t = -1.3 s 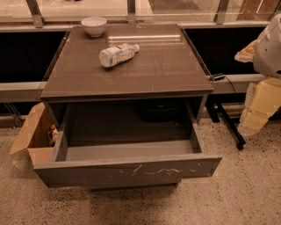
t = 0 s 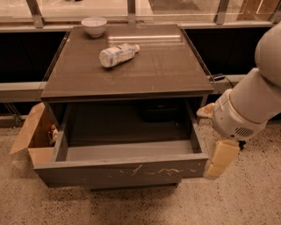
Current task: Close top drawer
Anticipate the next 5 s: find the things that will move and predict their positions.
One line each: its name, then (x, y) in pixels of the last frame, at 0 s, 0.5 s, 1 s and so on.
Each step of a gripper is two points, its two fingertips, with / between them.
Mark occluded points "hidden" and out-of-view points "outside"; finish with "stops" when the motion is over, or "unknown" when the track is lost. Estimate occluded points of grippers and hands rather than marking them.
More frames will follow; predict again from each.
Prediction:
gray scratched drawer: (127, 142) (127, 142) (127, 142) (127, 142) (127, 142) (127, 140) (127, 137) (127, 128) (127, 125) (127, 123) (127, 121)
robot gripper: (198, 113)/(209, 177) (193, 136)/(199, 170) (187, 158)/(189, 163) (180, 171)/(183, 177) (175, 175)/(178, 180) (171, 171)/(175, 182) (169, 160)/(176, 192) (168, 154)/(176, 190) (168, 148)/(174, 169) (170, 142)/(172, 146) (172, 136)/(173, 140)

